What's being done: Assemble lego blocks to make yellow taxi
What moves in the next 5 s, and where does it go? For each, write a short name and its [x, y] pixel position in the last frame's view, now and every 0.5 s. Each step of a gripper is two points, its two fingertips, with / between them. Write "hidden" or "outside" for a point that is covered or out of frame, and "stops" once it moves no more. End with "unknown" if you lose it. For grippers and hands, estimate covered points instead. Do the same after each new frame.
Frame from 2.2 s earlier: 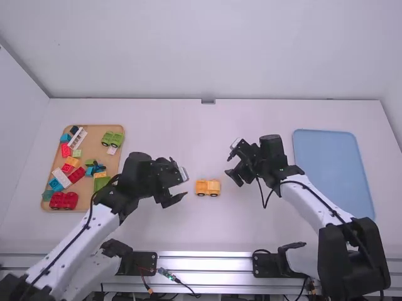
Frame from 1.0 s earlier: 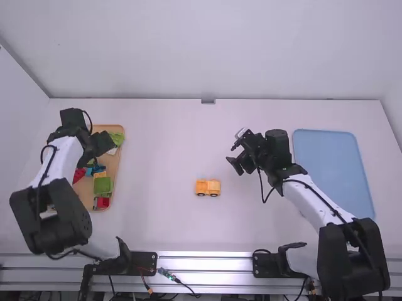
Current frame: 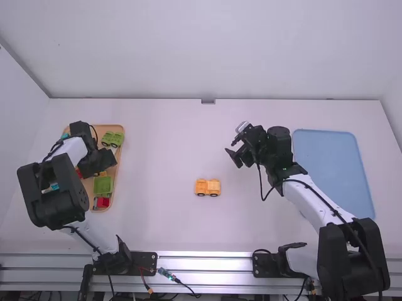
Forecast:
robot's left gripper: [94, 173]/[113, 164] [90, 176]/[107, 168] [93, 180]/[108, 173] [95, 177]/[110, 171] [97, 171]/[109, 166] [94, 175]/[115, 167] [92, 171]/[114, 167] [88, 161]/[113, 162] [104, 157]/[118, 171] [101, 155]/[113, 172] [100, 155]/[111, 173]
robot's right gripper: [226, 148]/[245, 129] [226, 145]/[245, 125] [226, 143]/[245, 124] [226, 142]/[245, 123] [226, 142]/[245, 123] [226, 142]/[245, 124] [226, 142]/[245, 123] stops

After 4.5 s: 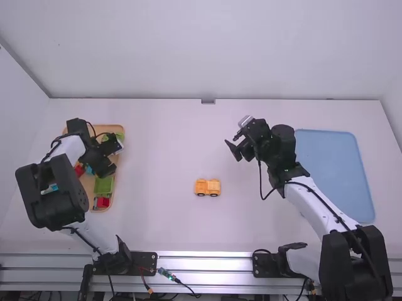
yellow lego brick: hidden hidden hidden hidden hidden hidden hidden hidden [112, 146] [138, 138] [183, 139]
green lego truck bed: [103, 186] [102, 188] [101, 190] [100, 192] [99, 194] stops
red and grey lego piece: [101, 203] [96, 203] [92, 203] [88, 203] [85, 203] [84, 203] [84, 203] [84, 203] [84, 203] hidden hidden
robot's left gripper: [101, 155]/[113, 172] [100, 155]/[111, 173] [104, 161]/[112, 176] [105, 165]/[113, 179] [103, 167]/[110, 179] [102, 168]/[108, 177] [102, 169]/[108, 177] [104, 171]/[105, 174] [105, 161]/[108, 164] [134, 132]/[136, 135] [188, 137]/[190, 141]
robot's right gripper: [226, 140]/[246, 120] [226, 140]/[246, 121] [226, 140]/[246, 120] [226, 138]/[247, 119] [226, 137]/[247, 118] [225, 137]/[245, 118] [225, 138]/[245, 119] [225, 138]/[245, 119] [223, 138]/[243, 119] [220, 140]/[238, 122] [222, 146]/[236, 126]

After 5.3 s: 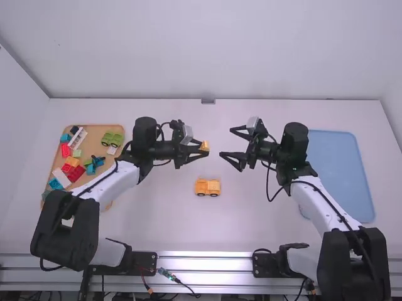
yellow lego brick: [204, 147] [211, 154] [212, 153] [214, 153] [214, 153] [216, 149] [214, 152] [195, 163] [182, 179] [180, 184] [181, 186]
robot's left gripper: [207, 147]/[208, 152] [213, 154]/[213, 158] [212, 149]/[213, 154] [216, 151]/[217, 155] [215, 145]/[217, 160] [206, 149]/[215, 167] [171, 142]/[189, 152] [117, 139]/[137, 135] [107, 145]/[127, 137] [93, 150]/[113, 137] [93, 151]/[113, 138]
robot's right gripper: [220, 154]/[229, 130] [221, 155]/[223, 135] [216, 156]/[215, 141] [212, 154]/[211, 145] [212, 151]/[212, 146] [213, 145]/[214, 140] [212, 146]/[215, 144] [186, 157]/[189, 152] [171, 182]/[172, 176] [175, 193]/[176, 187] [173, 190]/[174, 184]

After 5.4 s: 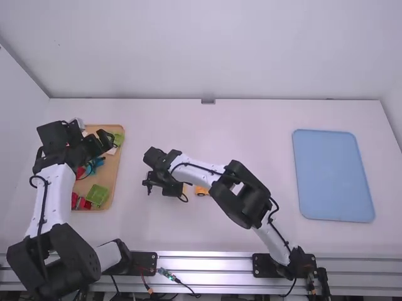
yellow lego brick: [182, 188] [182, 188] [182, 189] [182, 189] [182, 189] [182, 189] [182, 189] [182, 189] [181, 188] [181, 181] [183, 174]
robot's left gripper: [91, 149]/[112, 137] [91, 149]/[112, 137] [91, 149]/[112, 137] [100, 142]/[121, 136] [138, 148]/[153, 160] [172, 165]/[179, 190] [180, 179]/[183, 203] [182, 180]/[184, 195] [182, 186]/[182, 191] [182, 178]/[183, 182] [181, 172]/[182, 177]
robot's right gripper: [174, 191]/[175, 185] [174, 192]/[174, 184] [174, 199]/[176, 175] [176, 190]/[180, 166] [200, 178]/[207, 152] [217, 193]/[221, 168] [219, 197]/[225, 172] [219, 197]/[224, 173] [218, 198]/[223, 174] [216, 202]/[218, 178] [208, 198]/[211, 175]

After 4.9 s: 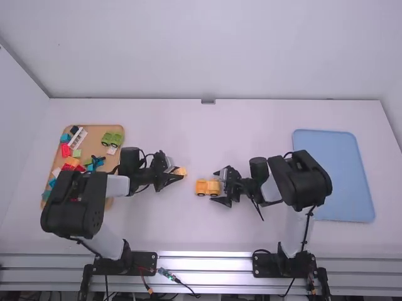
yellow lego brick: [180, 172] [192, 182] [195, 184] [197, 186] [200, 188] [201, 186] [202, 184] stops
robot's left gripper: [181, 170]/[182, 175] [193, 180]/[194, 186] [198, 181]/[199, 187] [201, 184]/[201, 189] [201, 185]/[201, 191] [201, 183]/[202, 188] [202, 181]/[202, 187] [203, 180]/[203, 186] [204, 177]/[204, 192] [203, 169]/[204, 189] [202, 173]/[203, 192]
robot's right gripper: [210, 197]/[214, 174] [205, 195]/[207, 175] [206, 193]/[207, 180] [206, 197]/[206, 185] [206, 198]/[204, 185] [205, 192]/[204, 178] stops

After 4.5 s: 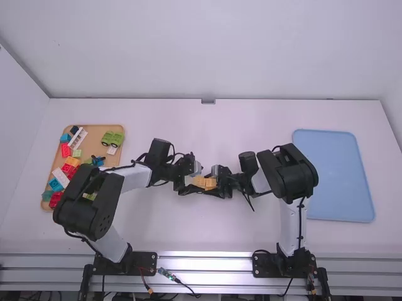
robot's left gripper: [203, 169]/[204, 189] [202, 173]/[203, 192] [202, 177]/[203, 188] [202, 179]/[203, 188] [203, 182]/[203, 188] [202, 179]/[203, 185] [203, 180]/[202, 186] [204, 179]/[203, 188] [205, 174]/[206, 189] [203, 181]/[203, 181] [202, 182]/[202, 182]

